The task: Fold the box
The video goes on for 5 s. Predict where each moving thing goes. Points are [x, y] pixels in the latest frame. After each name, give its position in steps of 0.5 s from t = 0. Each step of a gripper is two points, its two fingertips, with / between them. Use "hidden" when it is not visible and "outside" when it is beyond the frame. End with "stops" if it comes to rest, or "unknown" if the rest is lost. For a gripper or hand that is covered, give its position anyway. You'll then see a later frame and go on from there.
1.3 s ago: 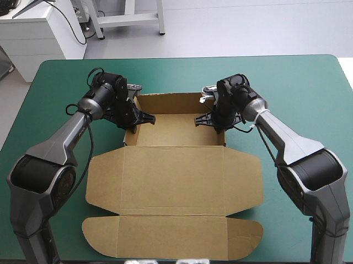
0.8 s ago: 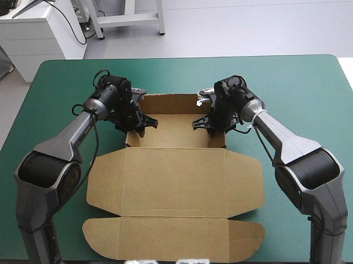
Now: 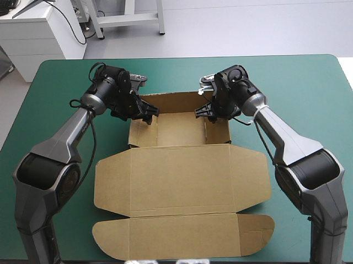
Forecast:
brown cardboard box: [182, 180] [182, 180] [182, 180] [182, 180] [182, 180] [187, 178] [234, 155] [301, 152] [306, 156] stops
left gripper: [125, 120]/[149, 124] [110, 88]/[129, 91] [67, 88]/[88, 89] [49, 156]/[75, 160] [20, 207]/[72, 206] [22, 217]/[75, 216] [23, 221]/[76, 221] stops
right gripper: [213, 123]/[231, 119] [219, 105]/[237, 103] [220, 105]/[239, 103] [217, 122]/[234, 121] [217, 129]/[231, 125] [225, 127]/[229, 125] [272, 107]/[276, 106] outside outside outside [316, 206]/[352, 208]

